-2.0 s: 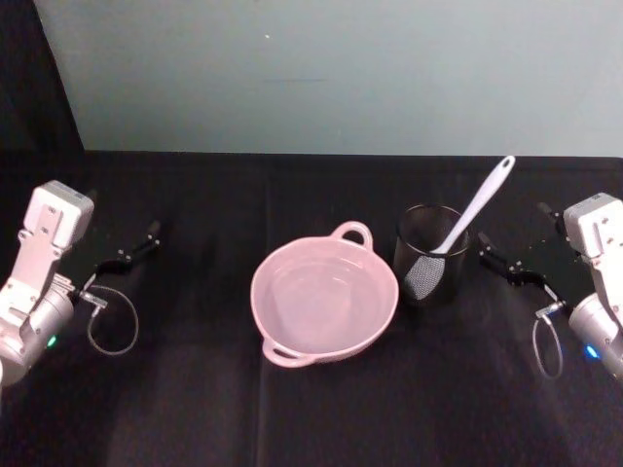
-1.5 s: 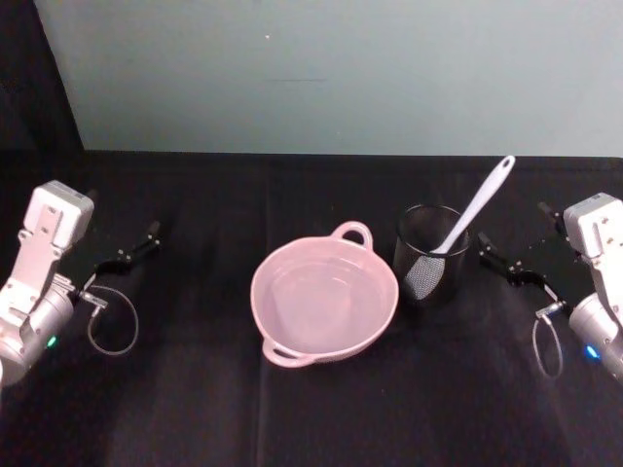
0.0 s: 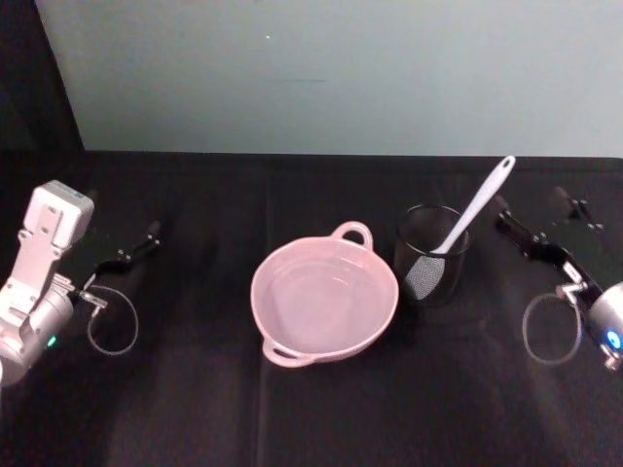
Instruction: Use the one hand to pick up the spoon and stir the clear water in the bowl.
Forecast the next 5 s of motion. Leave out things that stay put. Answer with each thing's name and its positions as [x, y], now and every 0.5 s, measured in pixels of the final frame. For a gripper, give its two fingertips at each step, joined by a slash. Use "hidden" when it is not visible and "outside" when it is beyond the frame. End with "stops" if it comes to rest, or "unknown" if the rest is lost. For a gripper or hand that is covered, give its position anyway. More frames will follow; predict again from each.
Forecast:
white spatula spoon: [456, 233] [456, 233] [456, 233] [455, 233] [455, 233] [455, 206] [455, 173] [455, 150] [455, 151] [442, 155] [351, 200]
robot's right gripper: [495, 205]/[553, 193] [489, 165]/[518, 185] [474, 162]/[499, 184] [476, 160]/[498, 175] [486, 164]/[496, 170] [480, 154]/[485, 154] [462, 101]/[469, 98] [461, 72]/[468, 68] [460, 72]/[467, 69] [440, 78]/[447, 74] [331, 138]/[337, 133]

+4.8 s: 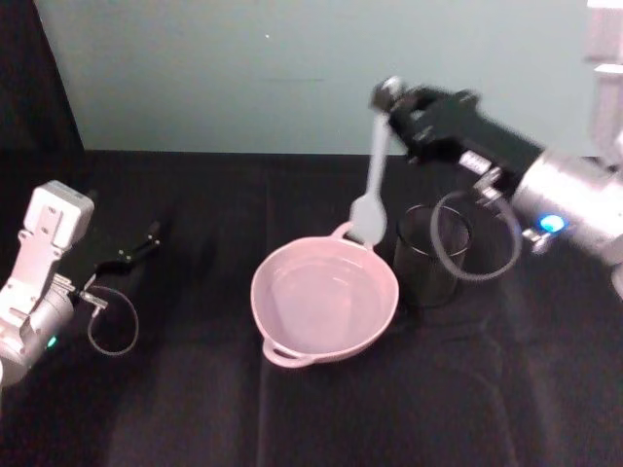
white spatula spoon: [376, 171] [314, 244] [295, 239] [342, 226] [342, 240] [305, 254] [308, 237] [339, 233] [325, 255] [309, 251] [335, 228]
robot's right gripper: [370, 100]/[377, 95] [303, 181]/[308, 176] [284, 176]/[289, 171] [348, 146]/[354, 142] [334, 180]/[340, 175] [289, 198]/[295, 193] [295, 169]/[301, 165] [345, 164]/[351, 160] [314, 200]/[320, 195] [286, 191]/[292, 186] [335, 163]/[341, 159]

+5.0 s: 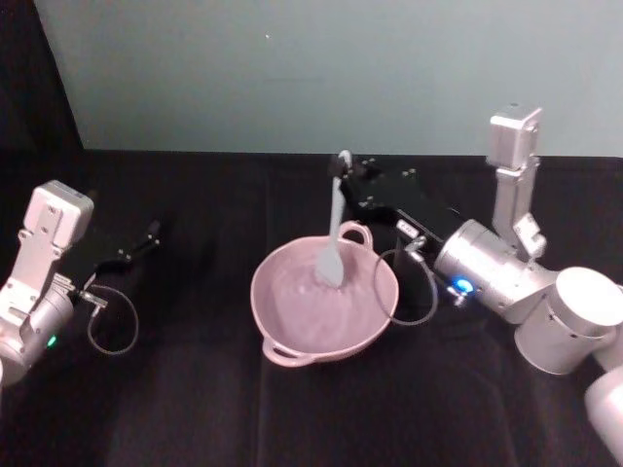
white spatula spoon: [335, 228] [360, 239] [313, 269] [329, 250] [345, 232] [362, 240] [304, 274] [307, 253] [326, 239] [366, 235] [323, 246]
robot's right gripper: [335, 163]/[341, 159] [359, 179]/[365, 175] [304, 208]/[311, 203] [283, 192]/[289, 187] [343, 165]/[350, 161] [357, 178]/[363, 174] [287, 213]/[293, 207] [281, 187]/[287, 182] [341, 165]/[347, 162] [364, 171]/[371, 167] [303, 208]/[309, 203]

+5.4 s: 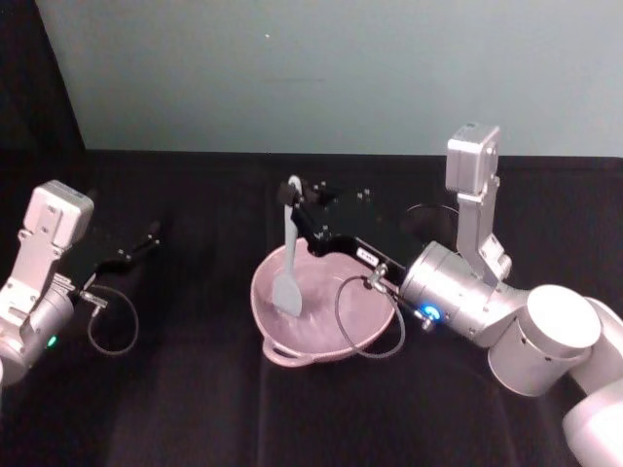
white spatula spoon: [289, 254] [328, 230] [314, 243] [300, 257] [298, 247] [330, 228] [345, 232] [315, 251] [360, 198] [411, 152] [444, 172]
robot's right gripper: [282, 191]/[288, 186] [325, 163]/[331, 159] [356, 172]/[362, 167] [304, 204]/[310, 199] [276, 184]/[282, 179] [333, 155]/[339, 151] [347, 174]/[353, 170] [305, 186]/[311, 181] [348, 110]/[355, 105] [412, 73]/[420, 68] [448, 96]/[456, 92]

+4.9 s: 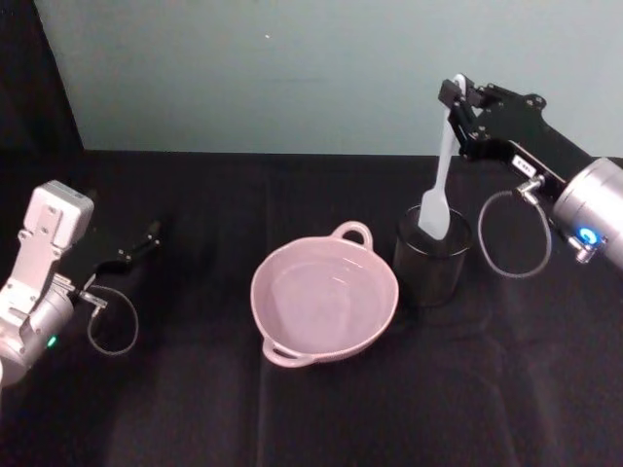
white spatula spoon: [444, 166] [443, 197] [441, 216] [442, 223] [443, 224] [445, 226] [453, 231] [458, 233] stops
robot's right gripper: [446, 92]/[453, 88] [449, 123]/[456, 120] [455, 145]/[461, 144] [462, 153]/[468, 152] [466, 153]/[472, 153] [470, 158]/[476, 158] [478, 159]/[499, 160] [487, 179]/[531, 174] [505, 217]/[557, 206] [506, 251]/[560, 234] [502, 237]/[558, 217]

